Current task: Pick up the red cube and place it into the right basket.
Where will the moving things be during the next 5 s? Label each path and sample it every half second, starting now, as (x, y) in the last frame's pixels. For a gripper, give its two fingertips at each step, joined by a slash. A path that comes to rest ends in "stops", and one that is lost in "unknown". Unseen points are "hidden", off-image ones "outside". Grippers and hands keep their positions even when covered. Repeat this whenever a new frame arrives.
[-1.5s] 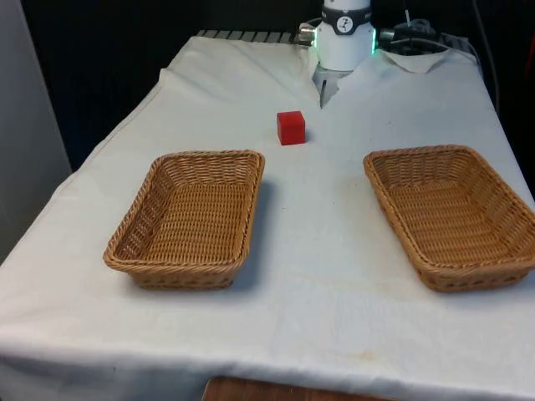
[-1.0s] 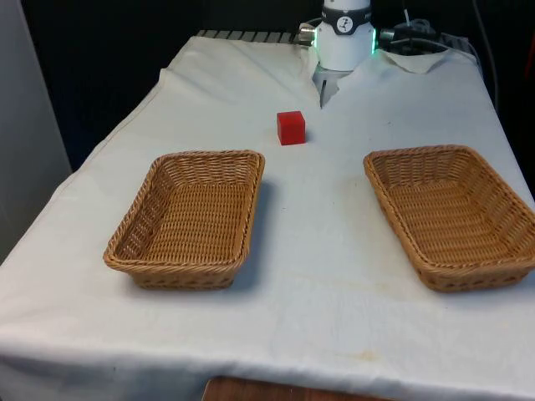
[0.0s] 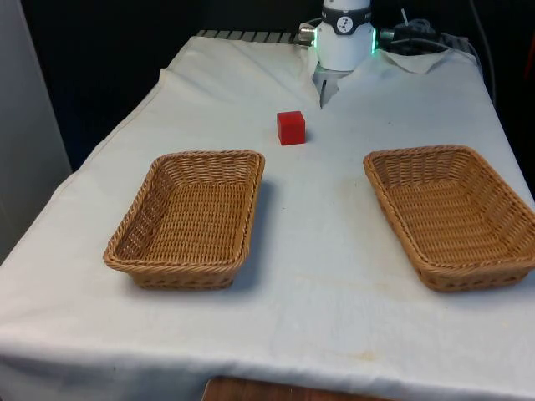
red cube: (291, 128) (291, 128) (291, 128) (291, 128) (291, 128) (291, 128) (291, 128) (291, 128) (291, 124) (291, 119) (291, 113)
black two-finger gripper: outside outside outside (274, 47)/(326, 43) (274, 70)/(324, 67) (274, 92)/(323, 91) (272, 107)/(319, 107) (269, 116)/(315, 117) (269, 119)/(312, 119) (273, 116)/(309, 116) (276, 113)/(307, 113)

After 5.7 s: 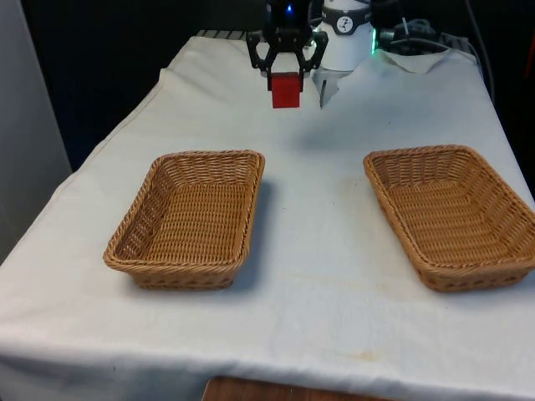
red cube: (285, 90) (274, 81) (259, 83) (242, 92) (226, 101) (230, 124) (222, 146) (215, 168) (207, 190) (210, 194) (213, 199)
black two-finger gripper: (269, 89)/(302, 91) (258, 81)/(291, 83) (241, 82)/(276, 85) (224, 91)/(260, 95) (207, 99)/(245, 104) (211, 122)/(248, 127) (204, 143)/(241, 148) (197, 164)/(234, 170) (190, 185)/(227, 191) (187, 170)/(232, 176) (184, 155)/(238, 161)

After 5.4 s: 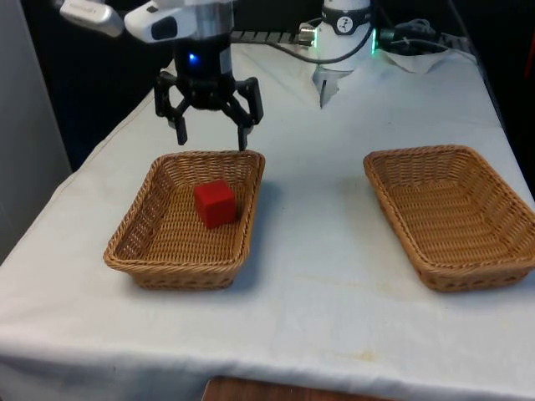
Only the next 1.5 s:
black two-finger gripper: (182, 143)/(242, 150) (207, 129)/(270, 133) (233, 113)/(297, 116) (253, 99)/(317, 101)

